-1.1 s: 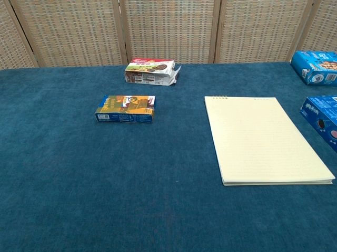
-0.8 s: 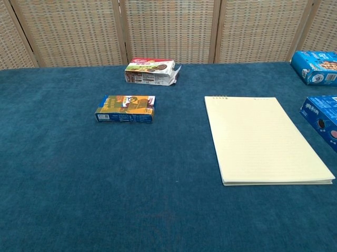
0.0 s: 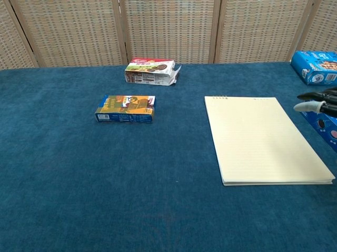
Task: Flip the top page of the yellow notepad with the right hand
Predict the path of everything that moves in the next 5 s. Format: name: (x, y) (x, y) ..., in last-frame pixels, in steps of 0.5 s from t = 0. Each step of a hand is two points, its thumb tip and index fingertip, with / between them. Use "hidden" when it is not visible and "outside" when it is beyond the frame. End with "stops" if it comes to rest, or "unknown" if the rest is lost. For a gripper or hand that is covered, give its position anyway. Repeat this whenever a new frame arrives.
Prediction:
yellow spiral notepad: (261, 140) (261, 140) (260, 140) (259, 139) (259, 139) (254, 134) (247, 128) (242, 127) (246, 134) (258, 148) (272, 165)
right robot hand: (336, 153)/(294, 108) (320, 179)/(277, 134) (317, 181)/(276, 138) (315, 182)/(275, 139) (313, 182)/(274, 139) (305, 164)/(270, 125) (285, 141)/(255, 109) (268, 131)/(253, 114) (275, 134)/(269, 126) (291, 127)/(285, 116) (309, 111)/(301, 94)

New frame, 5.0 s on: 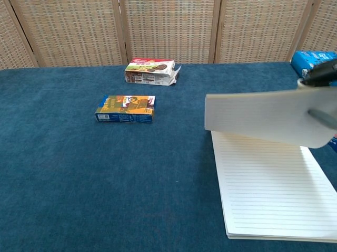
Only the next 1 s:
yellow spiral notepad: (272, 165) (266, 138) (266, 141)
right robot hand: (309, 111)/(301, 94) (269, 35)/(266, 25) (273, 51)/(263, 23)

